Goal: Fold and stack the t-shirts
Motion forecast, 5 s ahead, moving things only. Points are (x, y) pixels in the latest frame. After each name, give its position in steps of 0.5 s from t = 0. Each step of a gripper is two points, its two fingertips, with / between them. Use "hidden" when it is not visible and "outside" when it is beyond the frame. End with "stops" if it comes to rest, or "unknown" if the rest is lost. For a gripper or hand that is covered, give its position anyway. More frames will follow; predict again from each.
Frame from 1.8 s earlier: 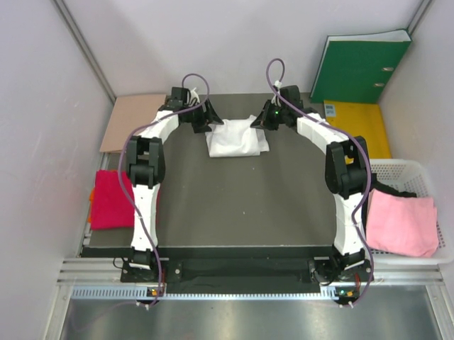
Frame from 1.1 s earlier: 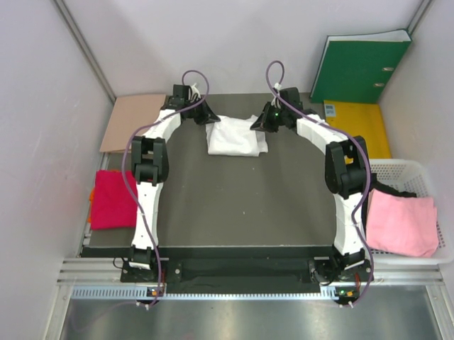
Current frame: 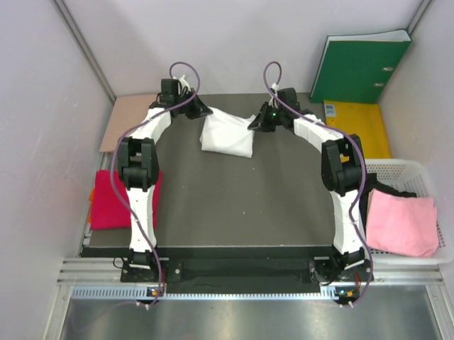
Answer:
white t-shirt: (227, 133) (228, 130) (228, 132) (228, 132) (228, 135) (228, 152) (227, 170) (226, 184) (226, 184) (227, 182) (229, 180)
robot's left gripper: (211, 112)/(211, 112) (213, 107)/(213, 107) (198, 123)/(211, 113) (196, 142)/(210, 133) (204, 136)/(212, 130) (212, 156)/(213, 155) (205, 189)/(208, 187) (194, 182)/(212, 175) (193, 175)/(212, 168) (181, 171)/(202, 165) (195, 188)/(212, 178)
robot's right gripper: (249, 128)/(249, 128) (249, 122)/(255, 125) (251, 112)/(265, 121) (252, 133)/(267, 141) (237, 131)/(248, 136) (242, 150)/(242, 150) (243, 180)/(255, 184) (250, 163)/(251, 163) (242, 167)/(242, 167) (250, 171)/(250, 171) (248, 167)/(248, 167)

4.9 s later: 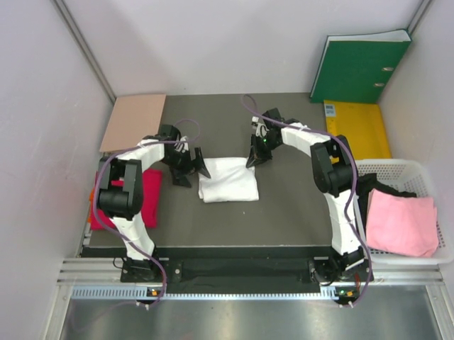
white t-shirt: (228, 180) (233, 180) (220, 179) (191, 179) (159, 182) (136, 186) (127, 188) (123, 192) stops
robot's left gripper: (192, 186)/(210, 177) (214, 186)/(223, 180) (210, 183)/(211, 183) (182, 185)/(183, 184) (139, 189)/(140, 188) (117, 188)/(118, 187) (92, 196)/(111, 187) (125, 175)/(141, 161) (143, 195)/(158, 177) (128, 188)/(151, 176) (141, 184)/(166, 186)
robot's right gripper: (248, 167)/(248, 167) (247, 167)/(247, 167) (243, 164)/(256, 167) (249, 159)/(265, 161) (252, 170)/(269, 172) (252, 172)/(269, 173) (252, 175)/(270, 176) (252, 175)/(270, 176) (246, 174)/(263, 176) (194, 178)/(208, 176) (223, 181)/(238, 182)

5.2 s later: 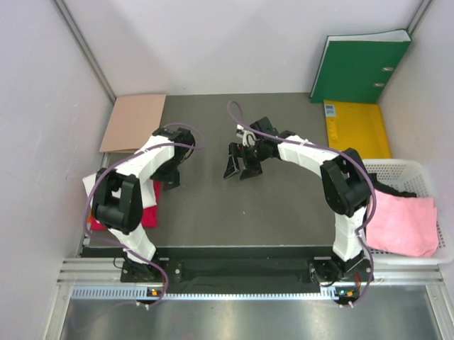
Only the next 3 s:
robot's left gripper: (138, 188)/(162, 190) (138, 204)/(161, 204) (141, 205)/(154, 205) (147, 206)/(147, 206) (149, 211)/(149, 211) (142, 215)/(148, 214) (143, 197)/(168, 186)
robot's right gripper: (225, 178)/(240, 179) (229, 181)/(245, 182) (235, 184)/(250, 185) stops

